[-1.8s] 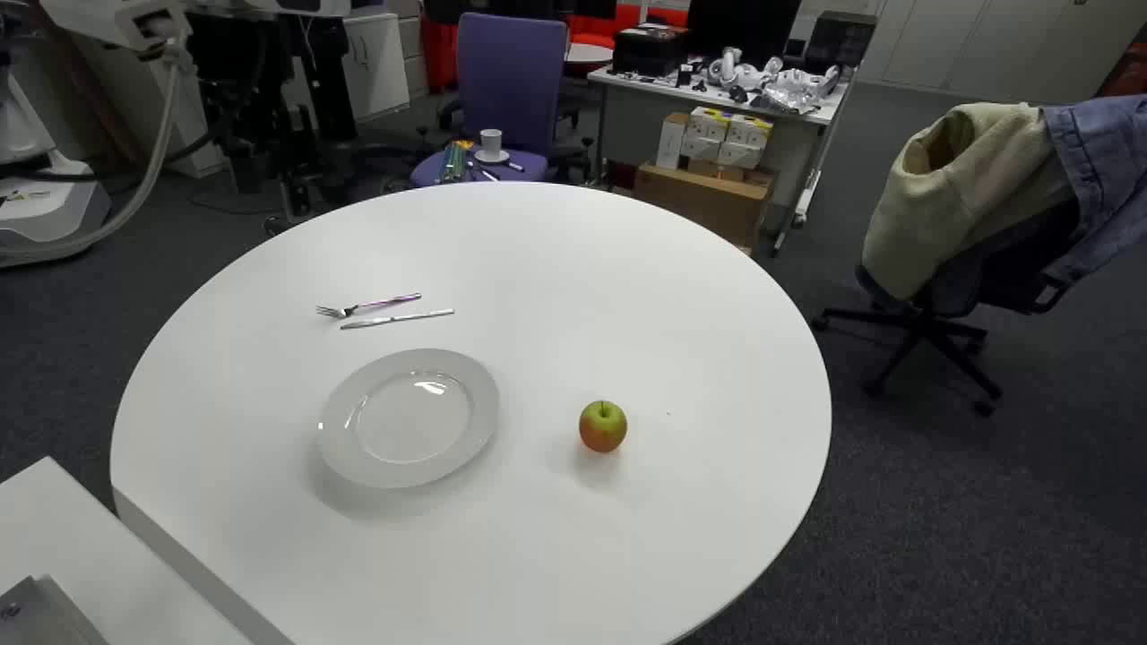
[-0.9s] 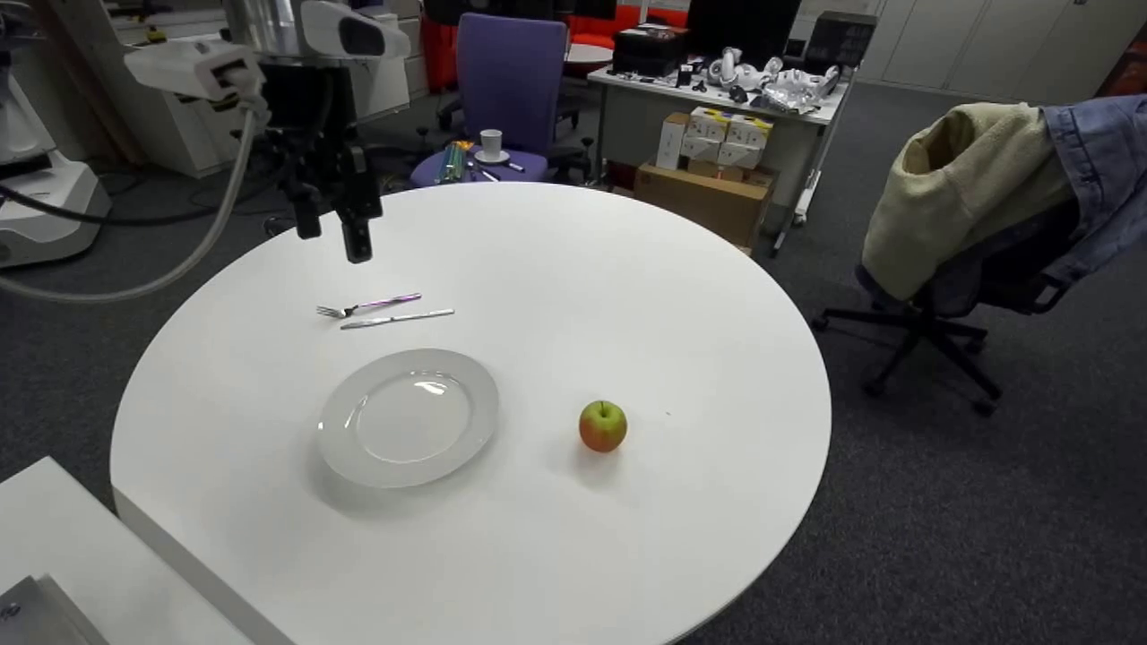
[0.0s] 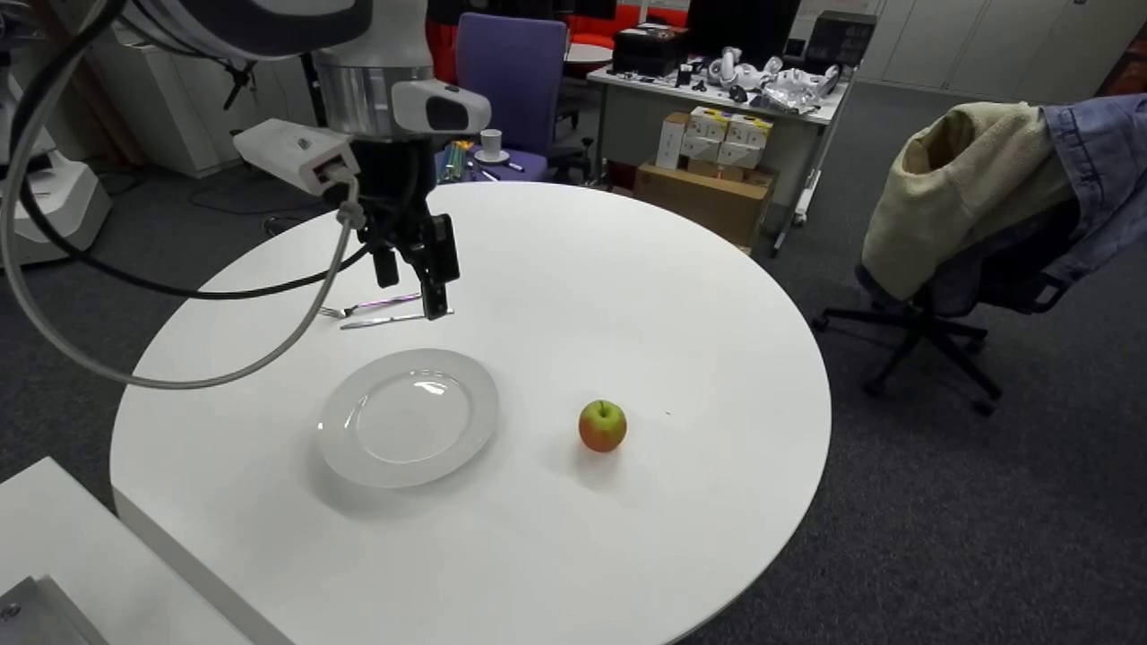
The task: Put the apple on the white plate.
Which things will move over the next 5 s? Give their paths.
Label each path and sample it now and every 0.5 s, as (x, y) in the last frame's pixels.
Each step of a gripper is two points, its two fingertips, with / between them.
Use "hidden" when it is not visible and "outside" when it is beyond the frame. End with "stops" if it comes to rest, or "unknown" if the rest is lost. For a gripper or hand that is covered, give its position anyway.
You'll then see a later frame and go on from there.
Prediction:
gripper: (439, 318)/(394, 289) (497, 342)/(453, 315) (548, 410)/(509, 368) (600, 430)/(560, 386) (601, 429)/(560, 385) (621, 440)/(579, 398) (638, 439)/(601, 393) (640, 394)/(606, 345) (640, 411)/(605, 361) (627, 432)/(592, 383) (620, 442)/(585, 396)

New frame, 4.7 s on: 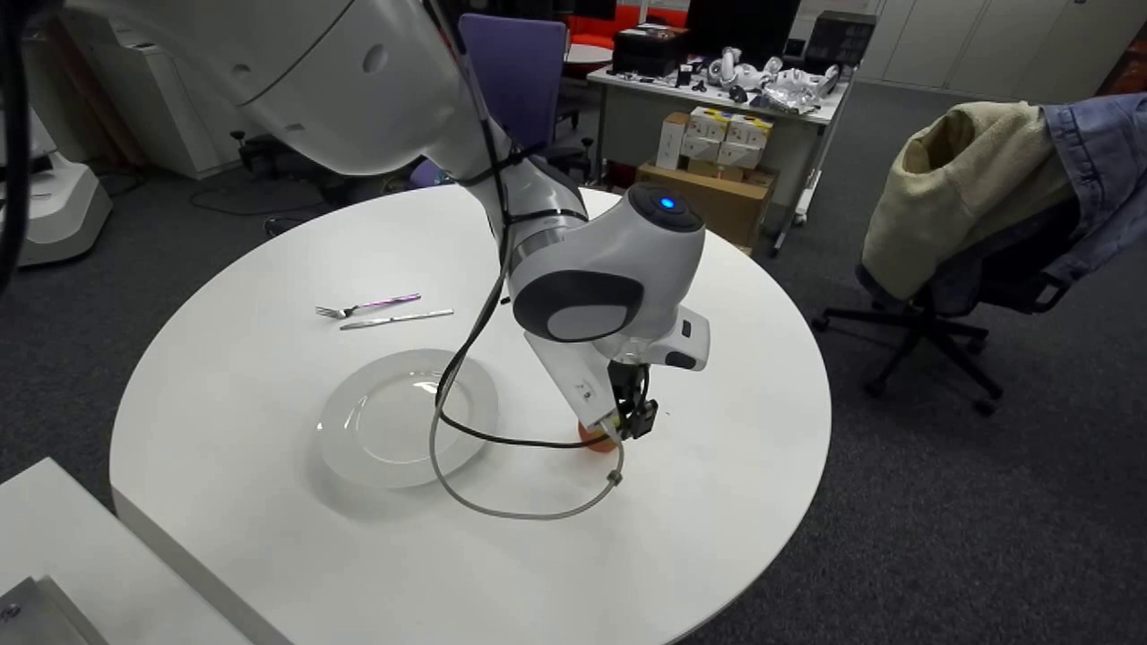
red and green apple: (602, 426) (602, 426) (602, 426) (602, 426) (604, 426) (604, 388) (552, 344) (498, 332) (455, 344) (431, 354) (437, 366)
gripper: (622, 437)/(588, 390) (623, 444)/(587, 398) (628, 449)/(591, 403) (625, 454)/(590, 410) (620, 448)/(592, 414) (624, 408)/(594, 376) (570, 363)/(541, 333) (515, 342)/(487, 315) (473, 360)/(446, 335) (447, 370)/(420, 346) (456, 380)/(428, 356)

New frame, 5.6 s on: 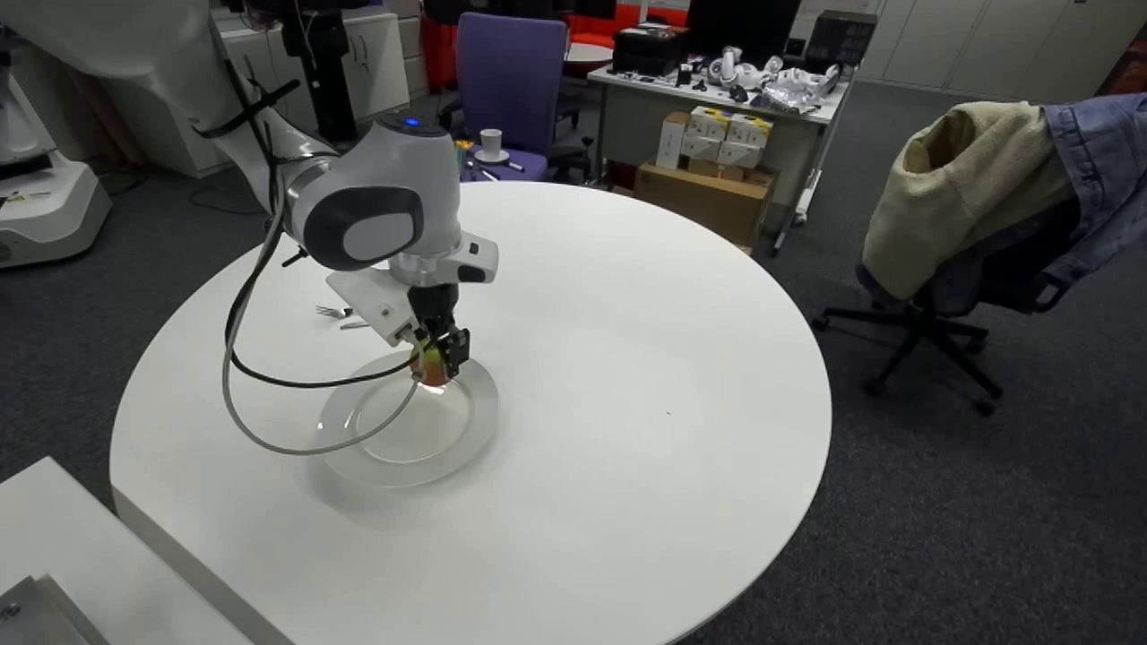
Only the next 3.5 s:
red and green apple: (432, 362) (420, 375) (414, 386) (408, 394) (403, 401) (399, 406) stops
gripper: (451, 376)/(424, 352) (437, 391)/(411, 366) (430, 400)/(404, 375) (428, 408)/(403, 382) (423, 414)/(398, 387) (417, 421)/(391, 392) (419, 426)/(388, 390) (445, 388)/(412, 353)

